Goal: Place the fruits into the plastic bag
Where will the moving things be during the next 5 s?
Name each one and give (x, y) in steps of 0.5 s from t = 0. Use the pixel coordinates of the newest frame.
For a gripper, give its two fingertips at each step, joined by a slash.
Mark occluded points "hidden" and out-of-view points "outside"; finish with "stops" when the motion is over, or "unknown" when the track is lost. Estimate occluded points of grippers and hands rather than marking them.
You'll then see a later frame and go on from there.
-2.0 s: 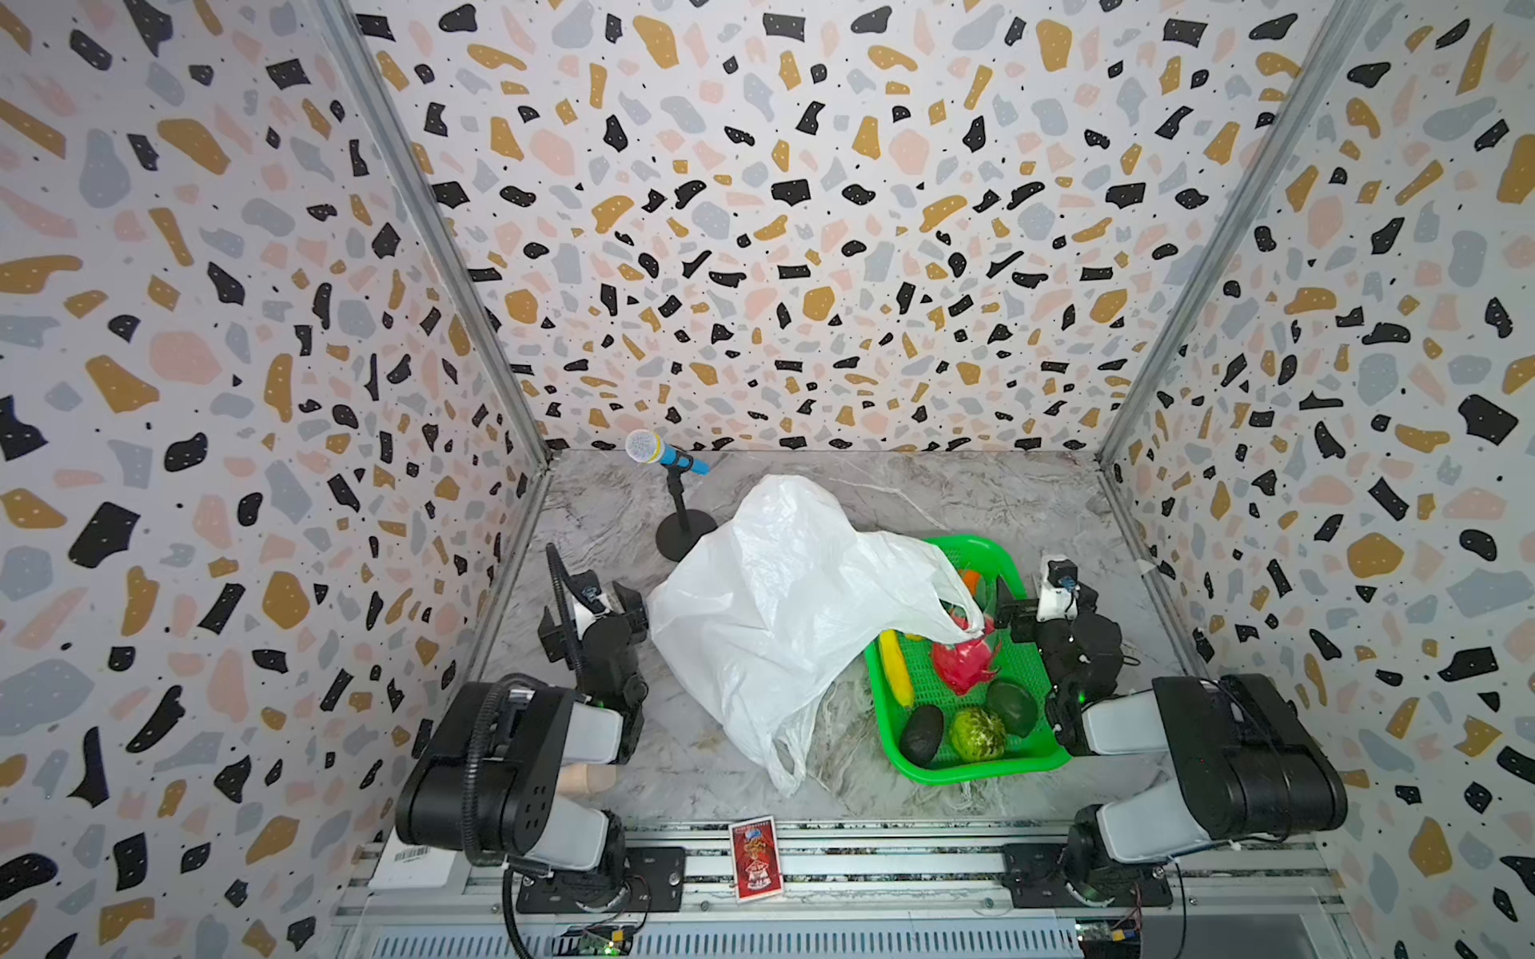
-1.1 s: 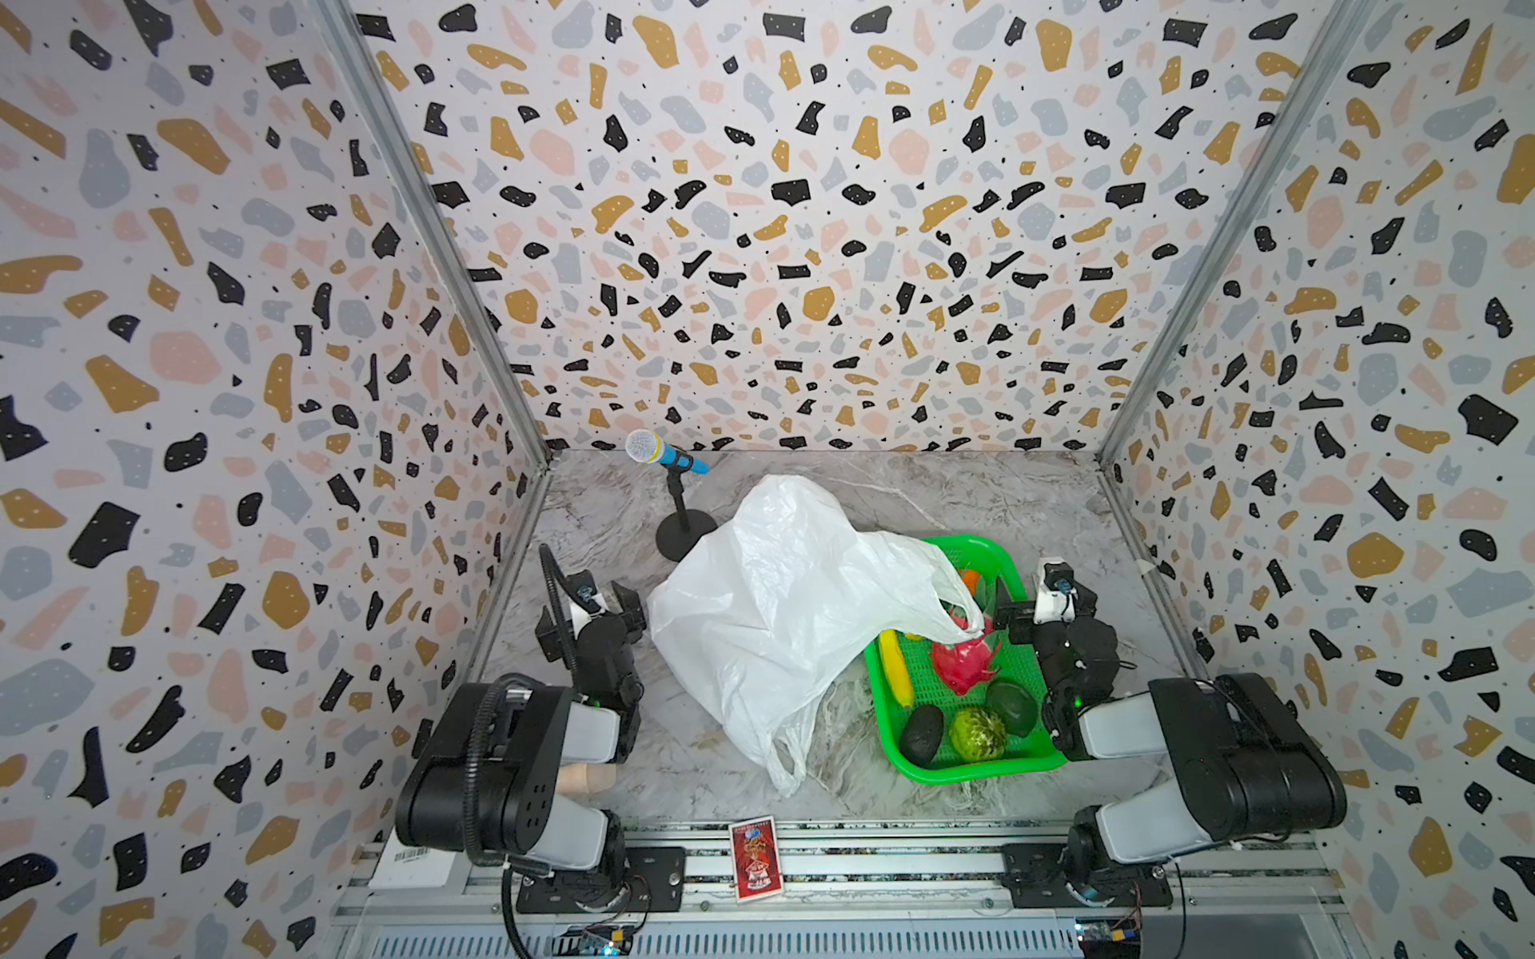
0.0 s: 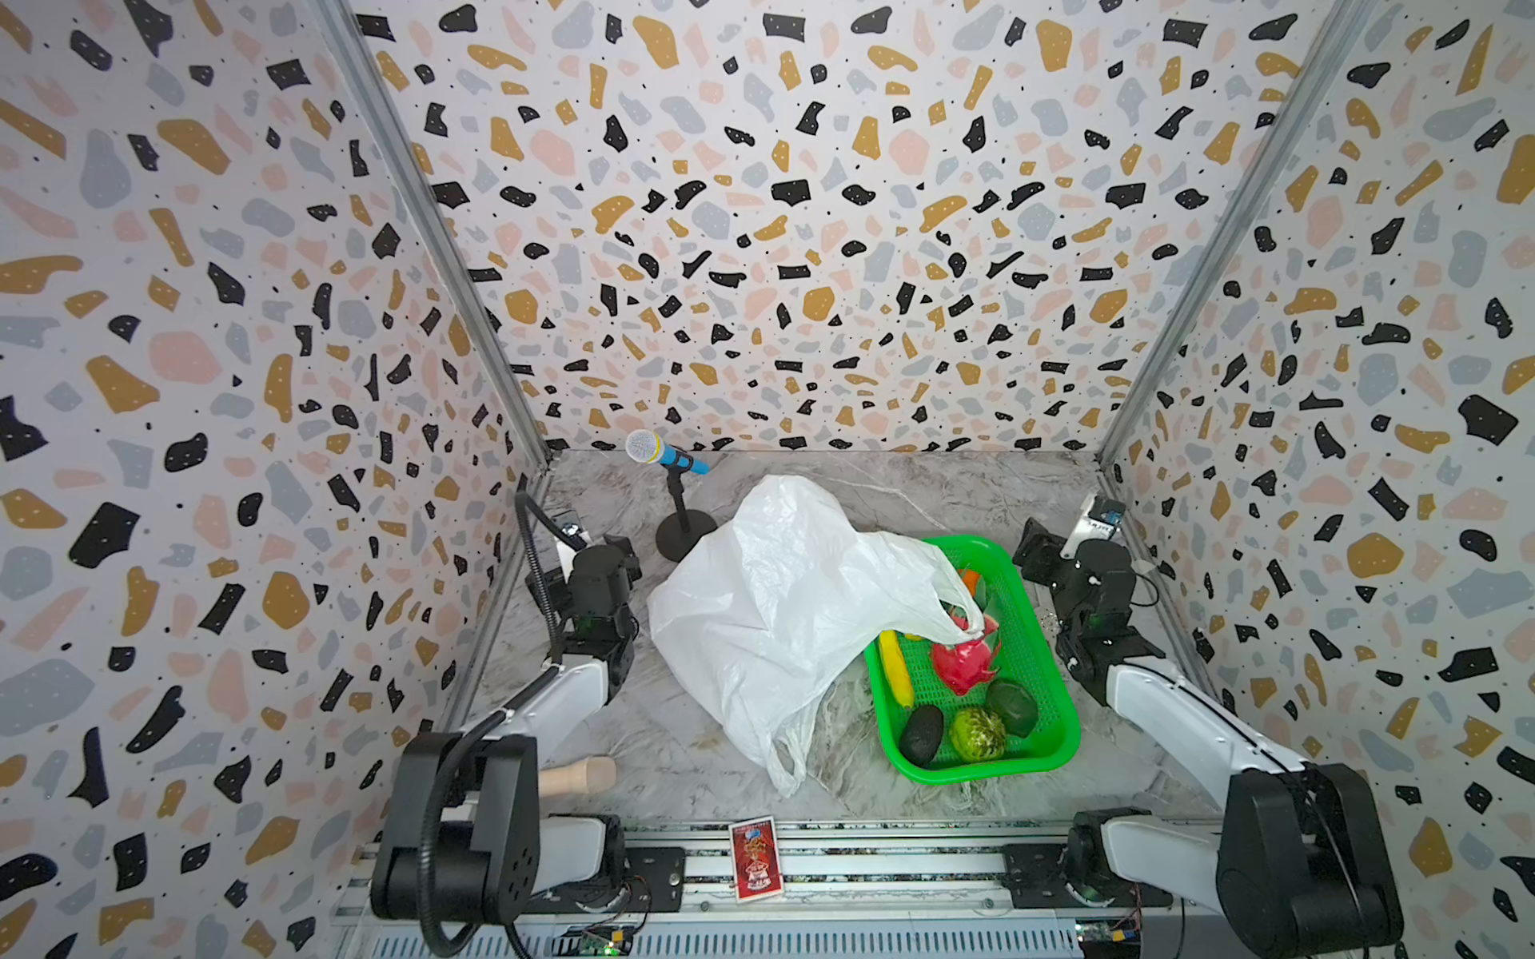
white plastic bag: (787, 609) (787, 609) (787, 609) (787, 609) (787, 607) (792, 594) (809, 579) (811, 585) stops
left gripper: (542, 571)/(616, 539) (642, 595)/(725, 601) (803, 668)/(864, 708) (832, 684)/(877, 729) (846, 687)/(878, 725) (845, 661)/(857, 678) (825, 607)/(832, 619) (834, 612)/(840, 621) (831, 617)/(836, 627) (828, 620)/(835, 630) (824, 631)/(831, 638)
right gripper: (1029, 520)/(1086, 537) (952, 565)/(951, 532) (969, 609)/(962, 571) (974, 611)/(970, 573) (971, 614)/(967, 575) (964, 623)/(954, 584) (932, 654)/(902, 615) (899, 644)/(863, 609) (889, 604)/(854, 572) stops

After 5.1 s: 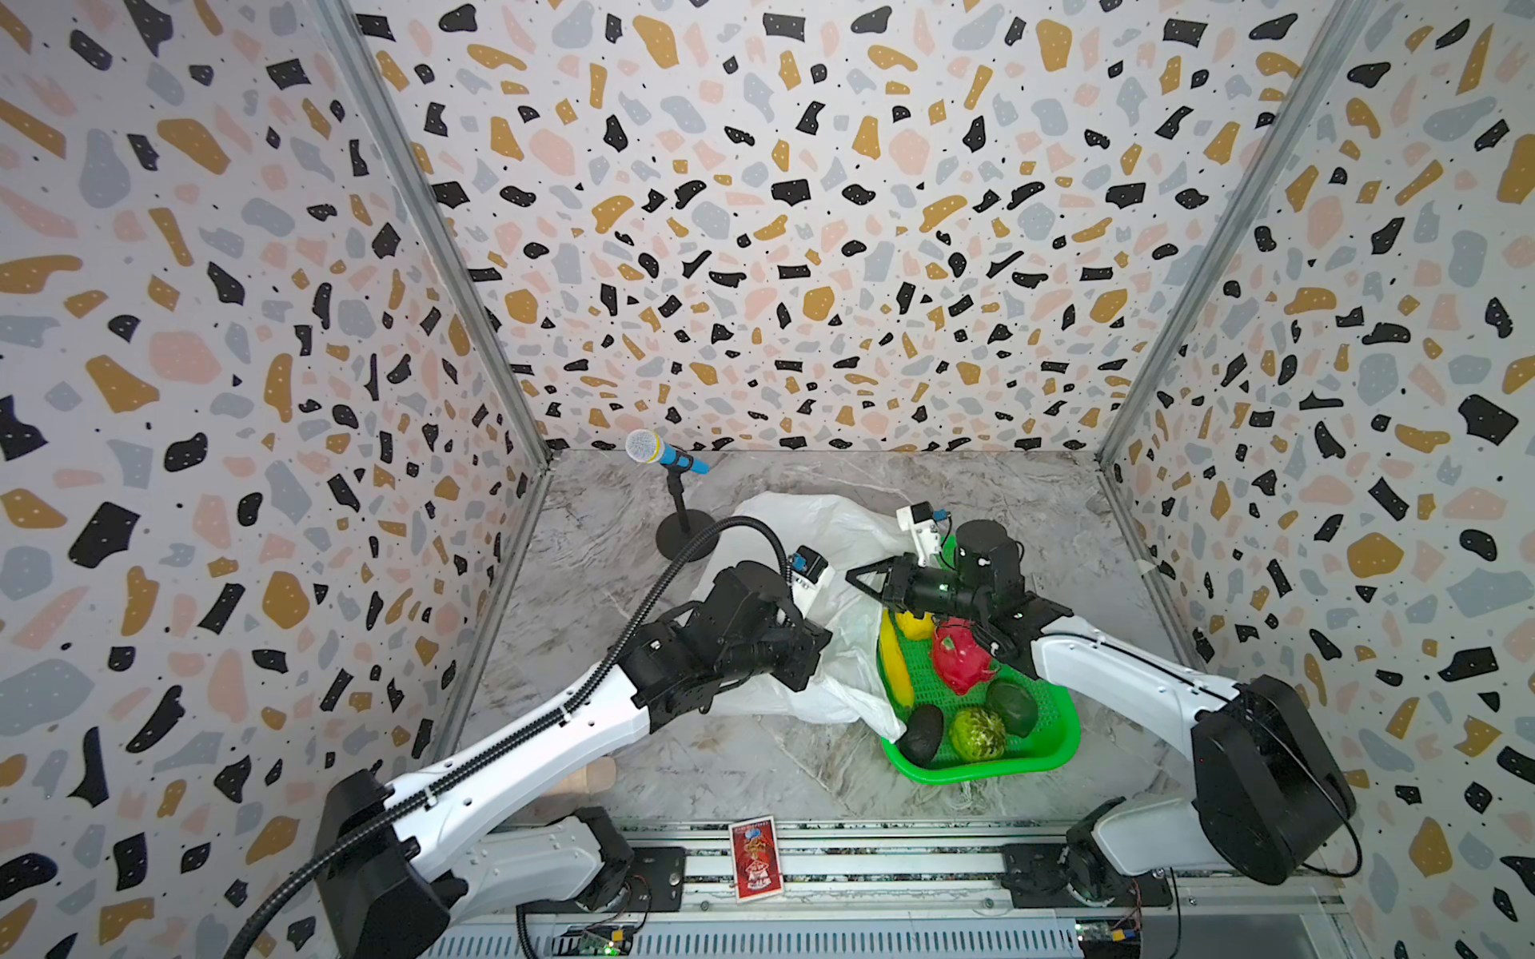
left gripper: (823, 633)/(830, 640) (837, 626)/(844, 635) (861, 623)/(868, 633) (870, 623)/(877, 632) (866, 612)/(872, 621) (821, 580)/(826, 590) (796, 578)/(801, 588) stops
right gripper: (878, 602)/(847, 573) (883, 599)/(854, 568) (881, 605)/(857, 573) (883, 599)/(859, 566) (894, 597)/(870, 563) (937, 588)/(911, 554) (959, 602)/(941, 564) (951, 638)/(951, 602) (940, 649)/(947, 613) (933, 639)/(943, 603) (957, 620)/(960, 582)

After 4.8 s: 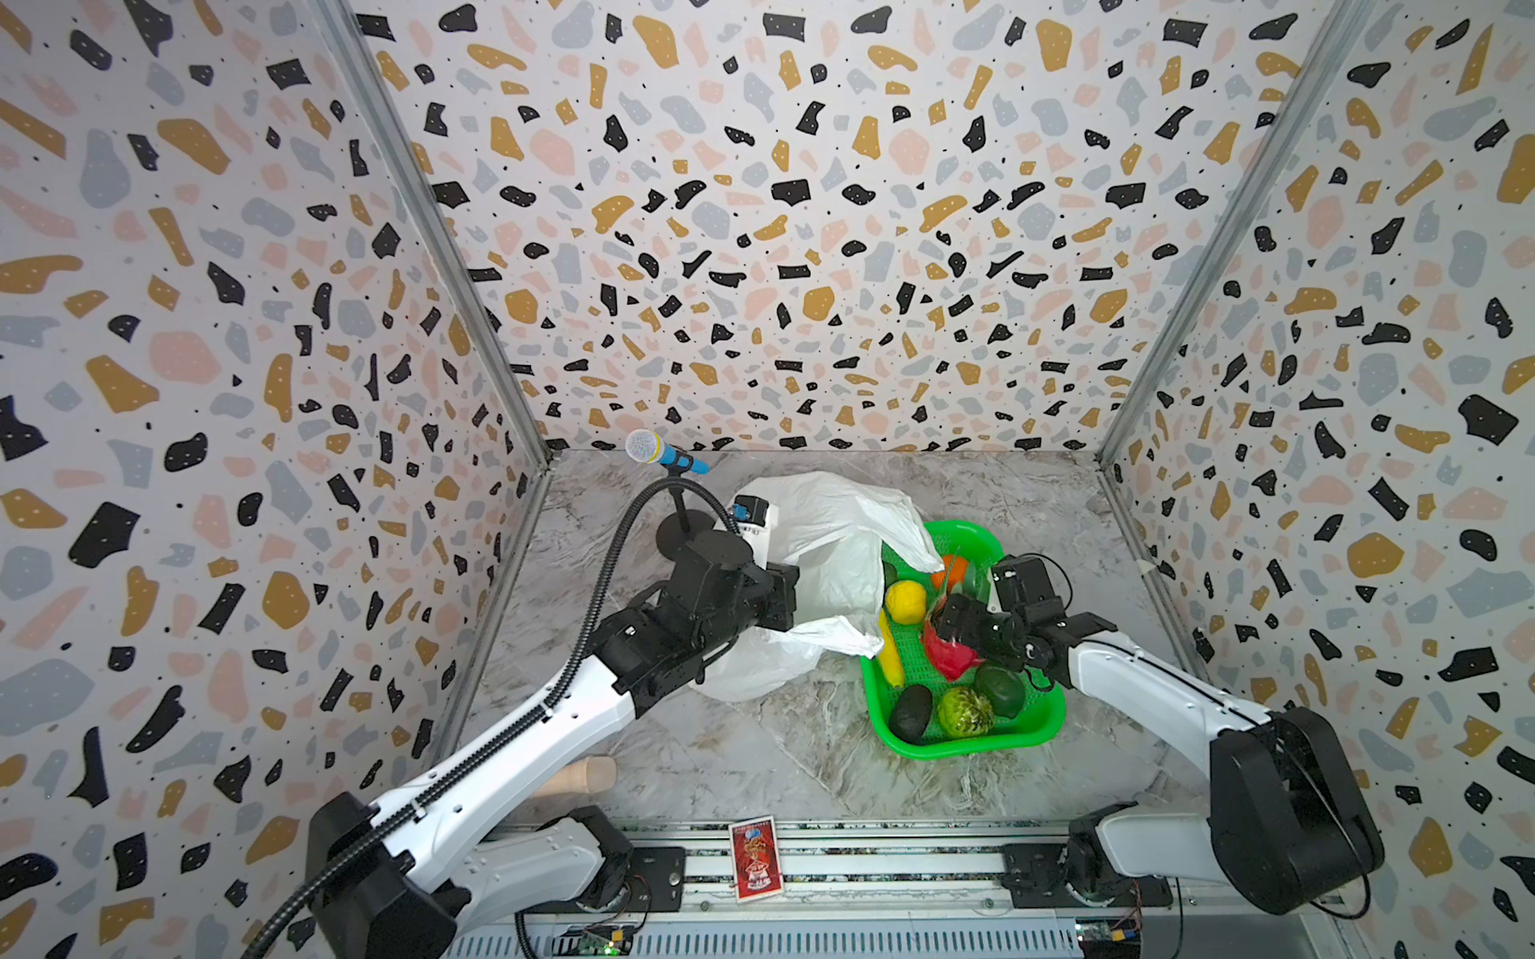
white plastic bag: (813, 578) (813, 578) (811, 583) (811, 583) (808, 585) (801, 583) (801, 583) (801, 586) (801, 589) (785, 569) (774, 558)
red dragon fruit: (950, 638) (952, 635) (952, 635) (952, 635) (952, 638) (935, 623) (945, 633) (958, 579) (896, 590) (857, 639) (858, 636)
right gripper: (931, 633)/(943, 597) (998, 602)/(986, 559) (950, 638)/(950, 599) (940, 636)/(946, 599) (933, 623)/(945, 587) (911, 616)/(923, 583) (923, 626)/(933, 595) (959, 604)/(946, 568) (915, 634)/(884, 597) (884, 683)/(848, 650) (887, 671)/(851, 640)

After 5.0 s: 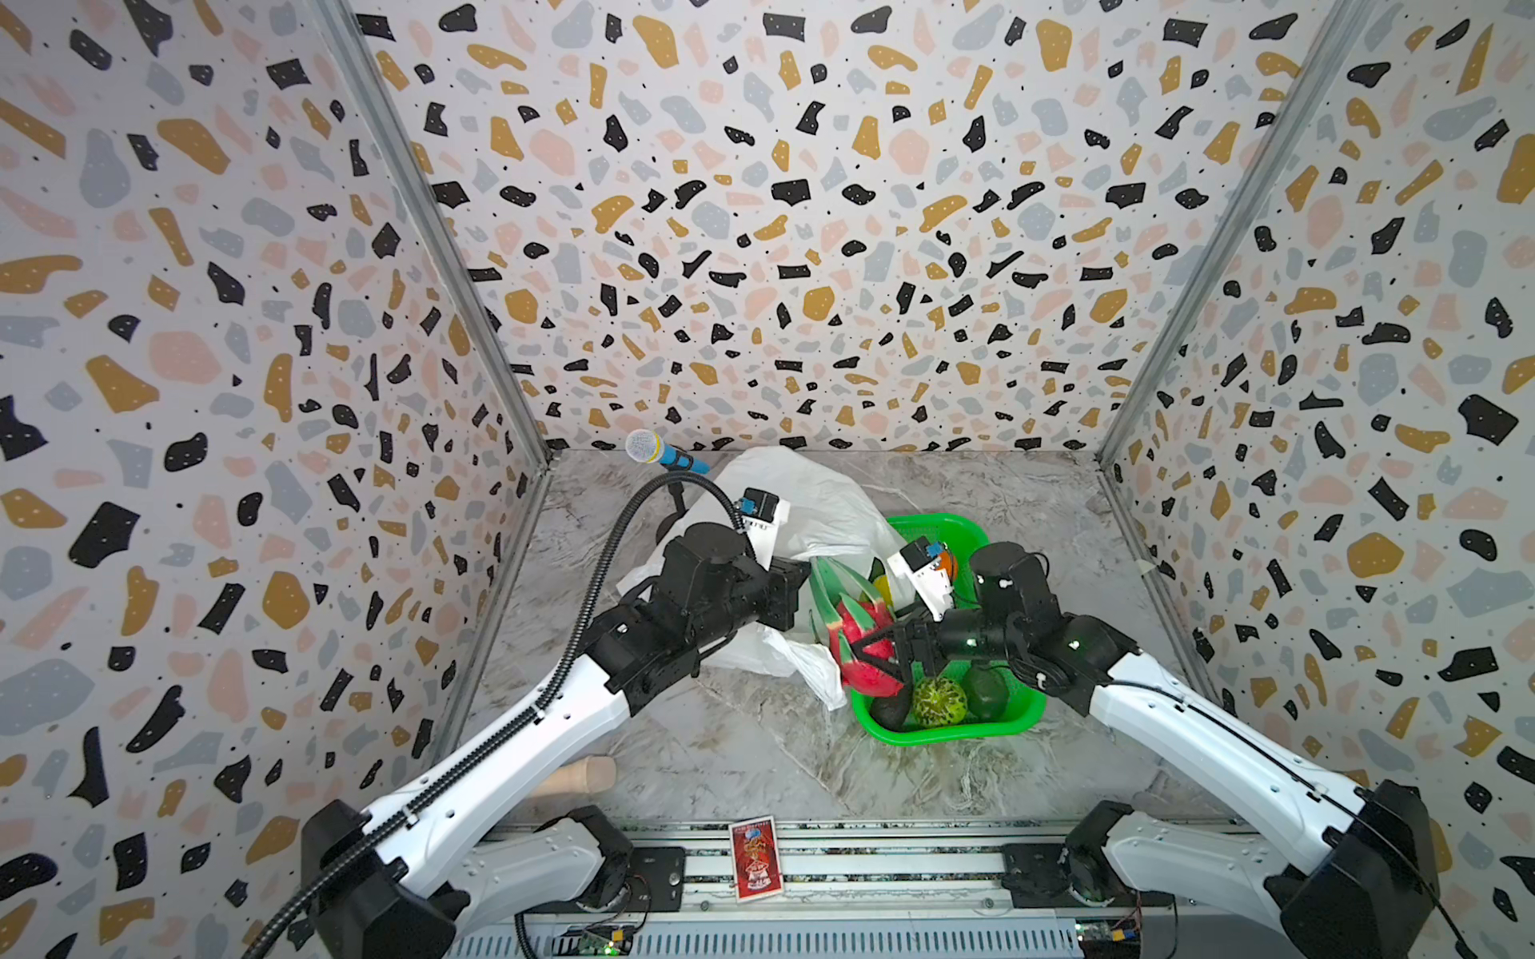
white plastic bag: (775, 559) (763, 554) (823, 559) (806, 619) (796, 628) (783, 626) (771, 624) stops
red dragon fruit: (859, 638) (849, 614) (871, 583) (830, 616) hidden hidden hidden hidden hidden hidden hidden
bumpy green custard apple: (938, 700) (938, 700) (938, 700) (938, 700) (940, 700) (940, 700) (940, 700) (940, 700) (945, 695) (938, 597) (836, 591)
left gripper: (803, 573)/(808, 583) (811, 578)/(815, 585) (820, 599)/(825, 607) (844, 607)/(849, 614) (832, 609)/(837, 616) (808, 609)/(813, 616) (784, 608)/(789, 616) (770, 604)/(775, 614) stops
right gripper: (887, 674)/(851, 643) (875, 635)/(842, 604) (899, 595)/(866, 559) (847, 616)/(844, 578) (847, 616)/(830, 585) (920, 602)/(907, 566) (947, 653)/(942, 616) (926, 705)/(931, 674) (926, 707)/(931, 678) (923, 619)/(916, 590) (830, 619)/(802, 592)

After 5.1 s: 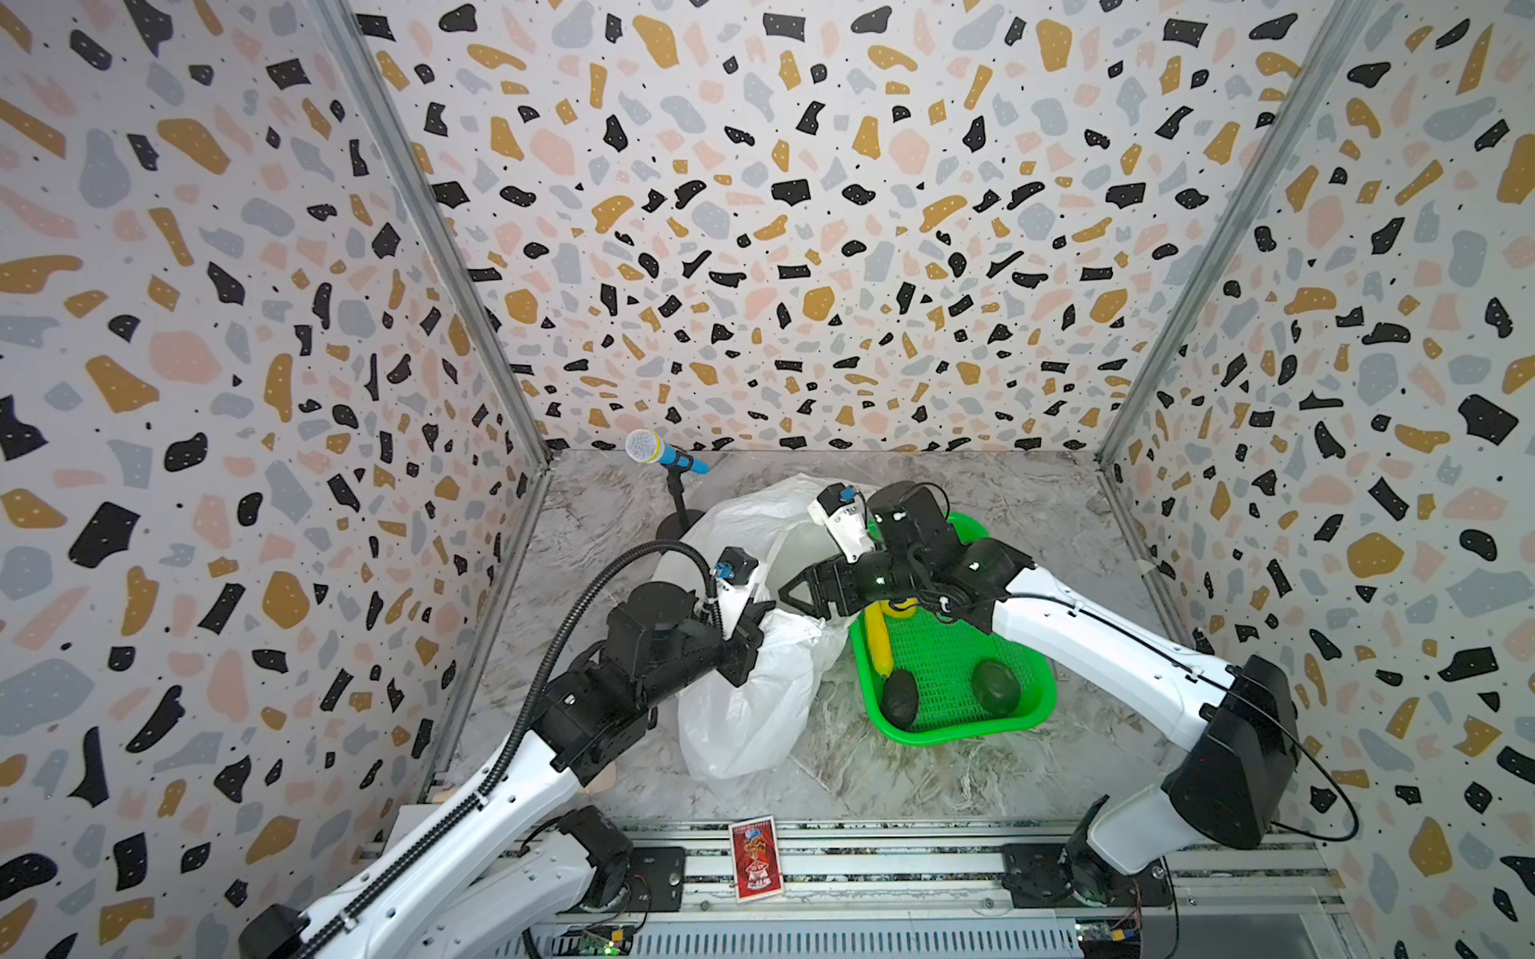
bumpy green custard apple: (815, 590) hidden (789, 671) (789, 671) (789, 671) (789, 671) (789, 671) (789, 676) hidden hidden hidden
black avocado: (899, 698) (899, 698) (899, 698) (899, 698) (899, 698) (919, 690) (907, 592) (827, 660) (803, 674) stops
right gripper: (811, 619)/(779, 592) (832, 676)/(806, 643) (880, 674)/(844, 635) (931, 647)/(914, 611) (892, 712)/(880, 678) (911, 705)/(899, 674) (897, 616)/(880, 583) (859, 631)/(830, 594) (960, 618)/(950, 577) (973, 689)/(972, 649) (964, 694)/(962, 658)

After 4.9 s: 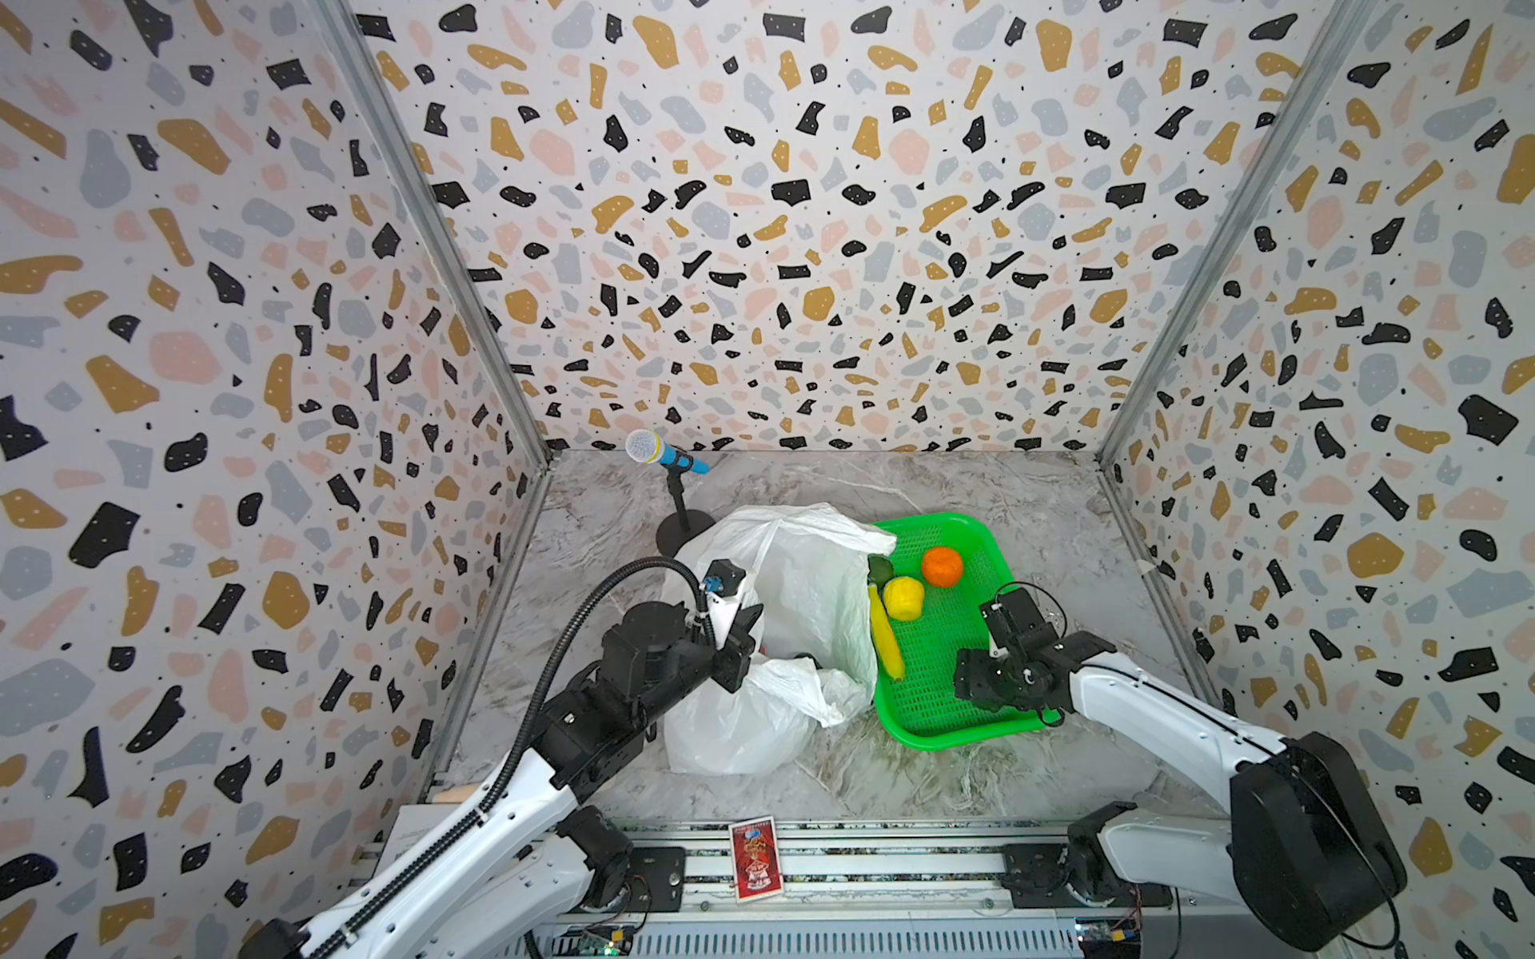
dark green avocado: (986, 681) (981, 671) (835, 607) (810, 631) stops
yellow banana: (885, 633) (885, 633) (885, 633) (885, 633) (885, 633) (883, 633) (880, 629) (895, 599) (839, 607) (795, 634) (783, 640)
right gripper: (964, 695)/(962, 659) (967, 686)/(962, 650) (839, 638)/(813, 602) (936, 631)/(919, 575) (911, 653)/(908, 616) (882, 661)/(883, 629) (886, 664)/(884, 637) (910, 652)/(893, 625) (864, 662)/(843, 636) (827, 660)/(799, 629) (945, 626)/(929, 587)

